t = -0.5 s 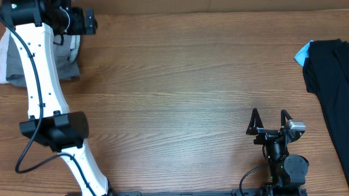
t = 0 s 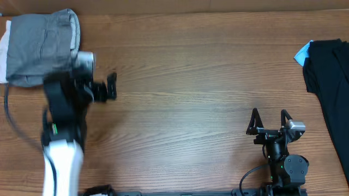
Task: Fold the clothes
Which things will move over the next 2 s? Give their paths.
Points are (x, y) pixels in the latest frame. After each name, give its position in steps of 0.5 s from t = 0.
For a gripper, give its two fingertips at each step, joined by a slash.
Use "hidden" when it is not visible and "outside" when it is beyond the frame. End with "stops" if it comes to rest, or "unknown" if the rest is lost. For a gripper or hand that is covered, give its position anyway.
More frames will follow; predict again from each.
robot's left gripper: (85, 71)/(115, 75) (87, 105)/(119, 109) (92, 112)/(123, 115) stops

